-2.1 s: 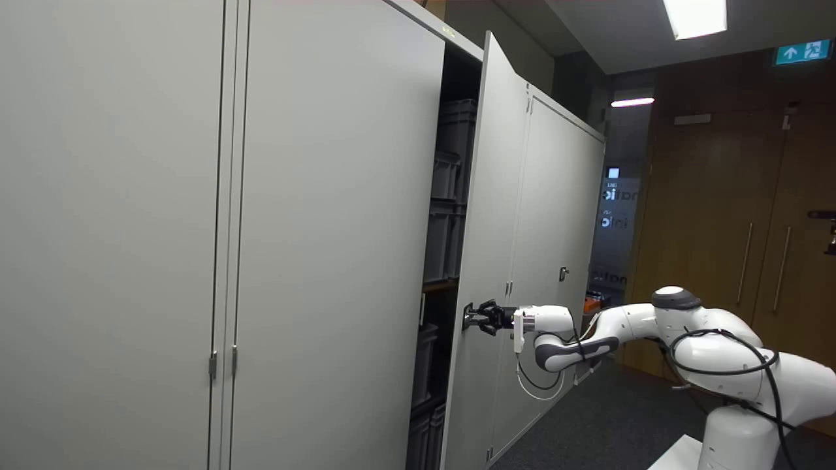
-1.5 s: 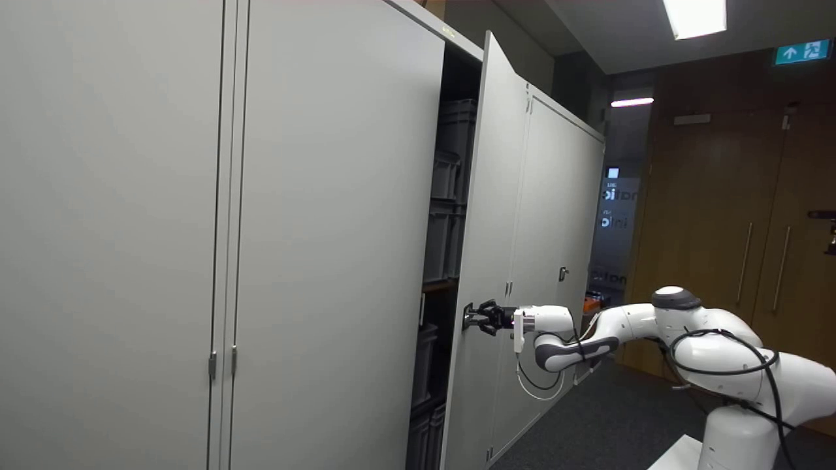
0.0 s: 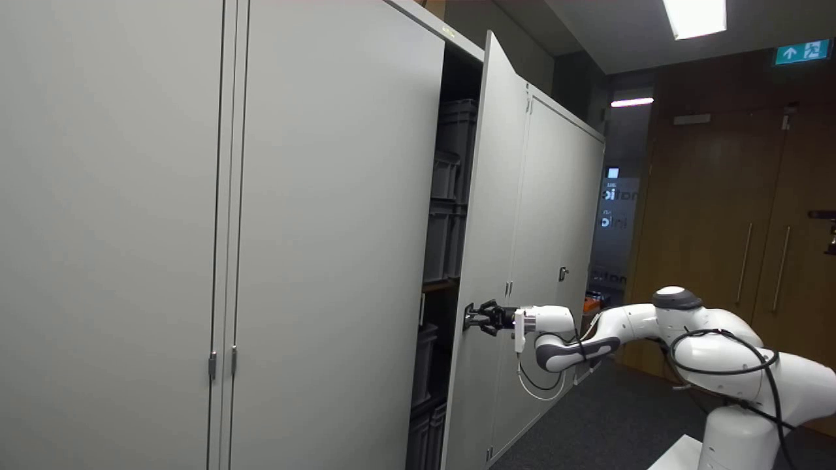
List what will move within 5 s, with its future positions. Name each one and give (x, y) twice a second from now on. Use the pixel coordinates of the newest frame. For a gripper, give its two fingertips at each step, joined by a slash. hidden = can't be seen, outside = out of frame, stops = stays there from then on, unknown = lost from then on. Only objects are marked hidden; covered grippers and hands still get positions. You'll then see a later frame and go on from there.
gripper: (468, 321)/(468, 313) (468, 321)/(468, 313) (468, 322)/(468, 310) (468, 315)/(470, 290) (473, 322)/(474, 298) (478, 332)/(477, 310) (485, 336)/(480, 320) (492, 336)/(486, 324) (501, 331)/(492, 326) (509, 325)/(498, 323) (510, 316)/(499, 317)

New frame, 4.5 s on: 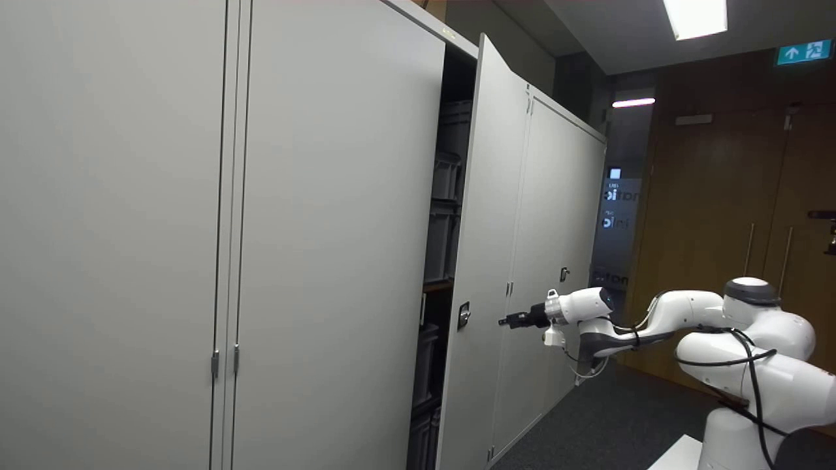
gripper: (509, 325)/(498, 323) (511, 317)/(499, 317) (510, 304)/(498, 306) (509, 286)/(498, 291) (500, 282)/(491, 286) (489, 282)/(487, 283) (482, 279)/(482, 279) (476, 278)/(476, 278) (470, 280)/(470, 281) (466, 281)/(466, 281) (462, 281)/(462, 281)

